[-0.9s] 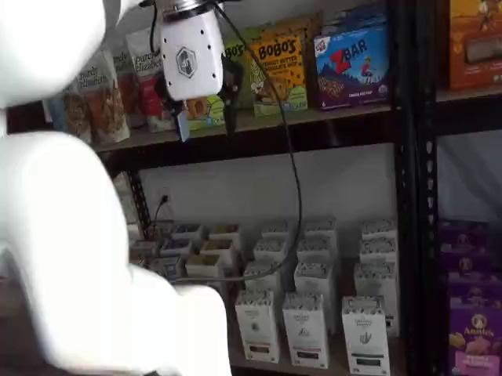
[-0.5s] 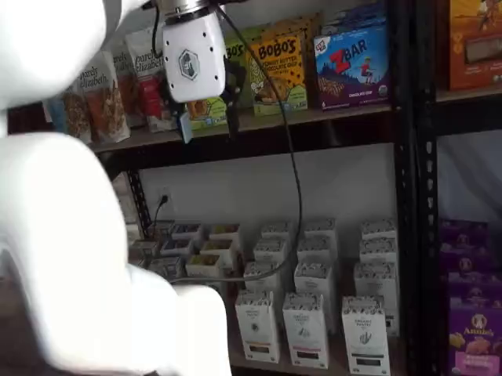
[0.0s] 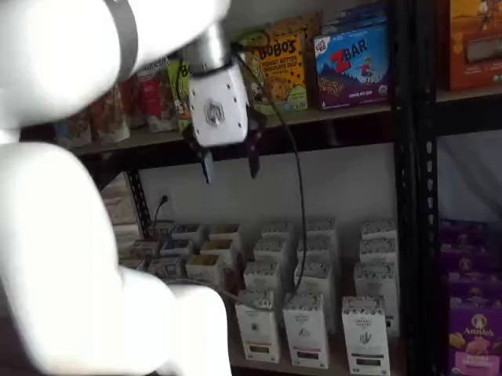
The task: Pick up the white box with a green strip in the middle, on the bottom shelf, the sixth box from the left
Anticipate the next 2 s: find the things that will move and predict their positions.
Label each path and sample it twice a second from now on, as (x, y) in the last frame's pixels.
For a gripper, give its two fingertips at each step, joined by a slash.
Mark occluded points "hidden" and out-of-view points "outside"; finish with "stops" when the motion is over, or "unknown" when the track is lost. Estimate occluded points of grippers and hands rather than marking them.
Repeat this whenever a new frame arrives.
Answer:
gripper: (213, 177)/(254, 173) (239, 230)/(276, 228) (258, 267)/(294, 267) (268, 286)/(303, 286) (275, 291)/(307, 292)

